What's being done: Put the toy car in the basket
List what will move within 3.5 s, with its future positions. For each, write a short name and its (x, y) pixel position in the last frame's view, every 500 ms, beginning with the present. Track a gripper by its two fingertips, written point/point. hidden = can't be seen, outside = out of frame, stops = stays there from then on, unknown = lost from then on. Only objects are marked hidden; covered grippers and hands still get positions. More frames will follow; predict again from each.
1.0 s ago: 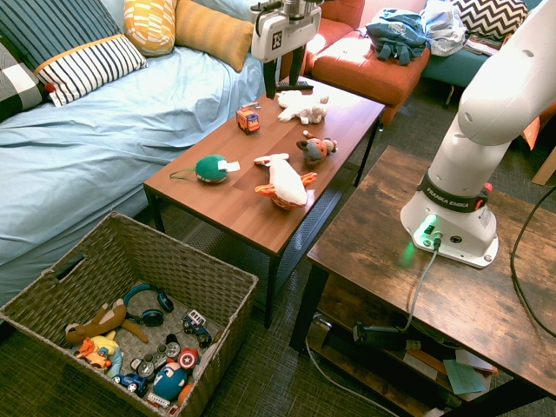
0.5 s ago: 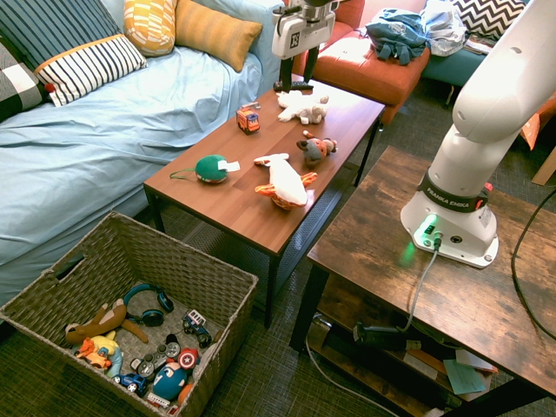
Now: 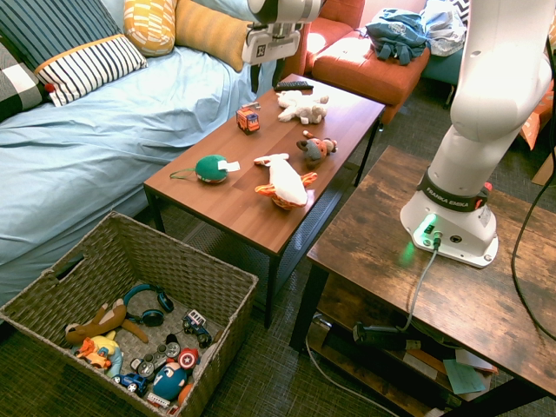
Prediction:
orange toy truck: (248, 119) (248, 117) (247, 117) (246, 117) (220, 112) (185, 147) (176, 253) (173, 298)
robot gripper: (255, 93)/(275, 87) (233, 117)/(254, 108) (232, 122)/(252, 112) (235, 123)/(250, 115) (211, 119)/(223, 110) (176, 158)/(186, 143) (160, 244)/(171, 223) (149, 255)/(162, 232)

